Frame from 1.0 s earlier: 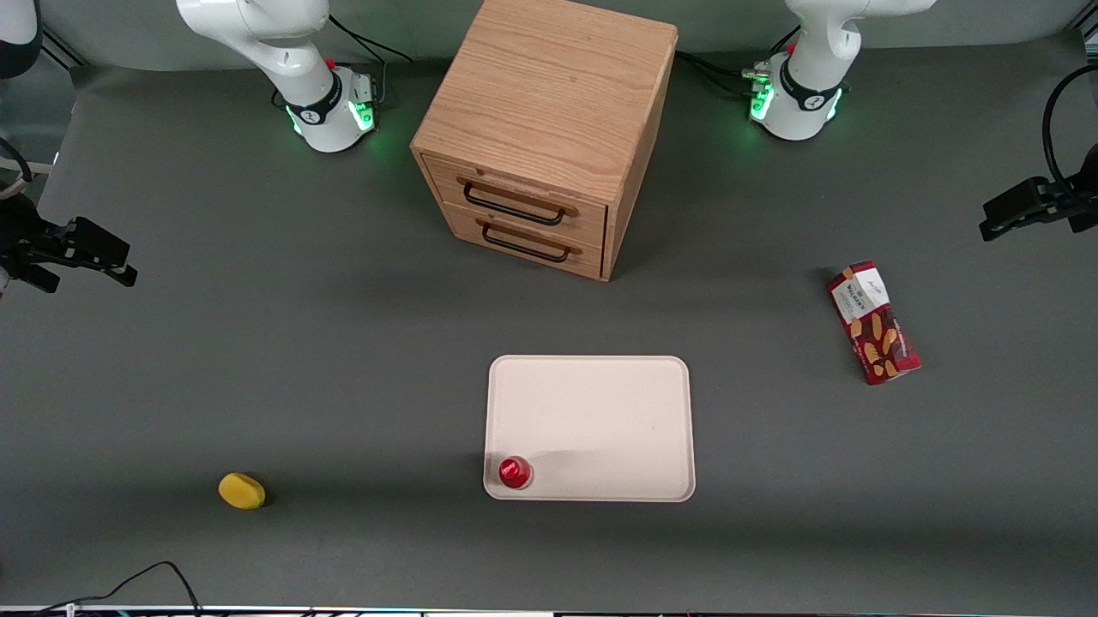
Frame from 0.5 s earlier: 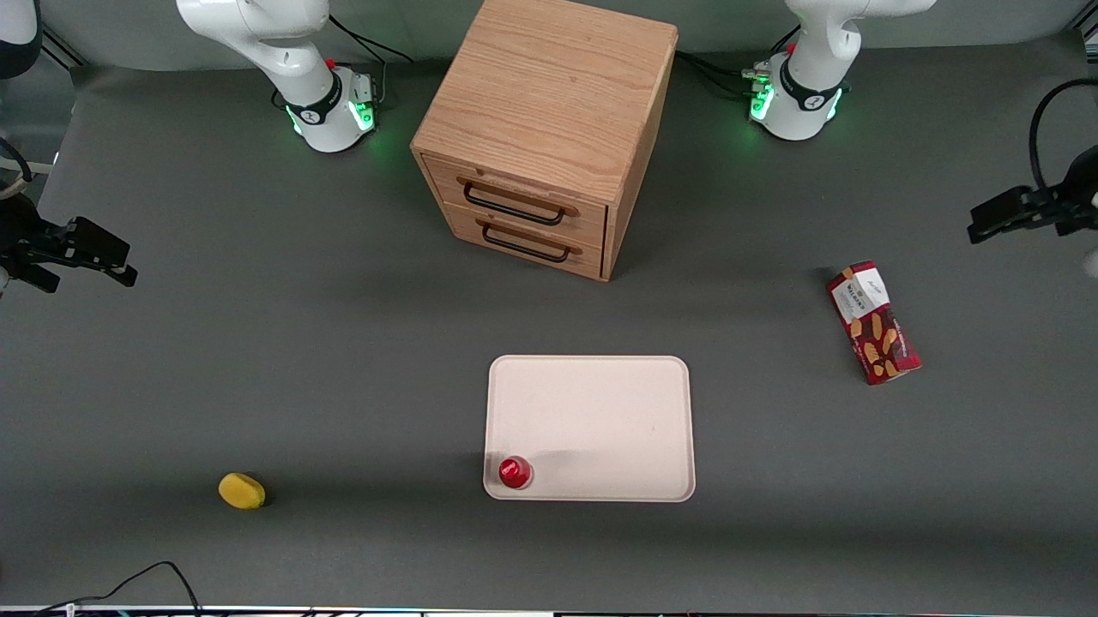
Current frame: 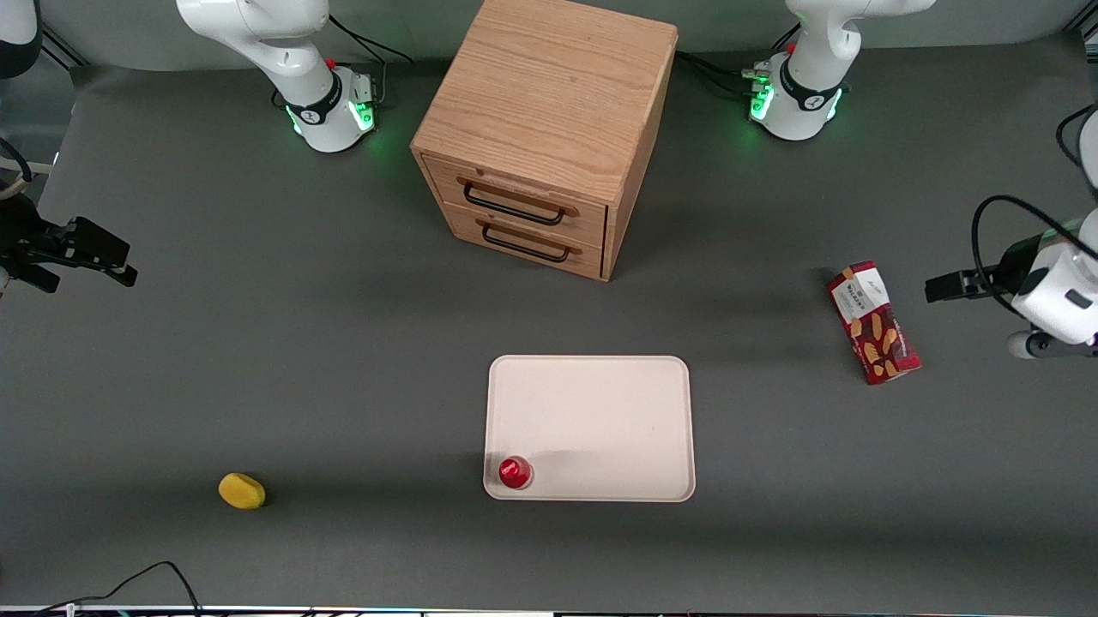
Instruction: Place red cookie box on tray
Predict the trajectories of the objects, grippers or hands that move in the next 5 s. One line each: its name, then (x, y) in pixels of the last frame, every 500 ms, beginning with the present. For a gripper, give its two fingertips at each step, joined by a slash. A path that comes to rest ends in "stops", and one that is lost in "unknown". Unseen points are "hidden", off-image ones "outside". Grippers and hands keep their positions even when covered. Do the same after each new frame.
red cookie box: (873, 322) (873, 322) (873, 322) (873, 322) (870, 323) (875, 313) (872, 309) (757, 337) (705, 376) (666, 403) (656, 410)
gripper: (930, 296)/(997, 288) (895, 326)/(949, 318) (878, 331)/(925, 323) (865, 337)/(904, 330) (877, 336)/(884, 335) (888, 325)/(891, 325) (887, 323)/(890, 323) (764, 355)/(767, 354) (694, 402)/(697, 401) (676, 417)/(679, 416) (666, 422)/(669, 422)

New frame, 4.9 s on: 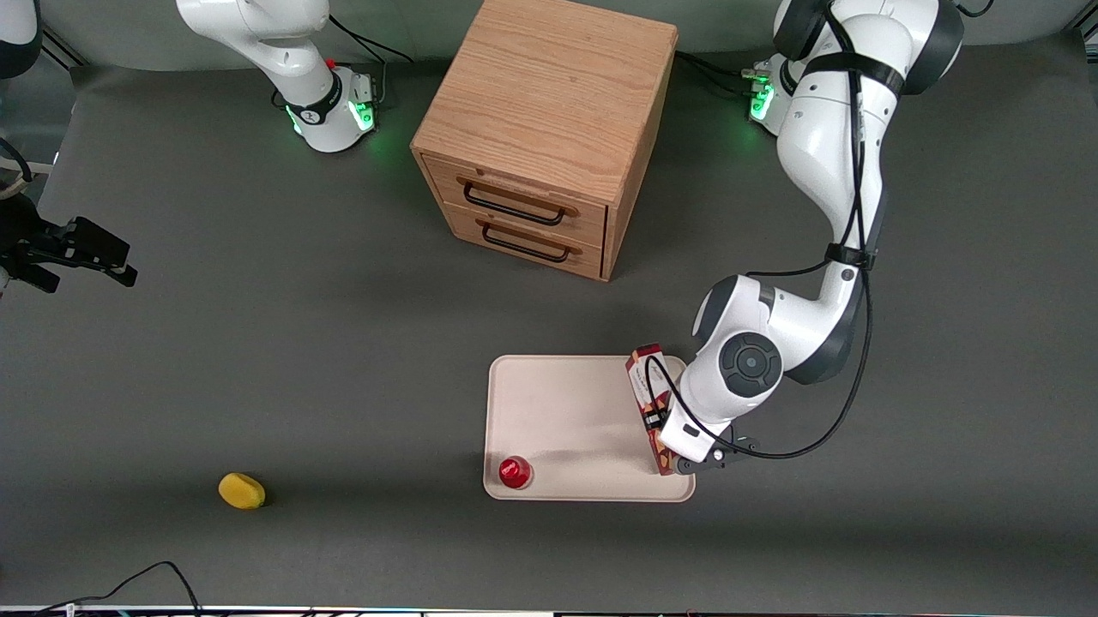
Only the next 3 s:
gripper: (667, 422)/(669, 421) (664, 429)/(679, 425) (661, 430)/(709, 417) (721, 398)/(779, 386) (875, 320)/(946, 315) (986, 253)/(1063, 252) (997, 233)/(1080, 232)

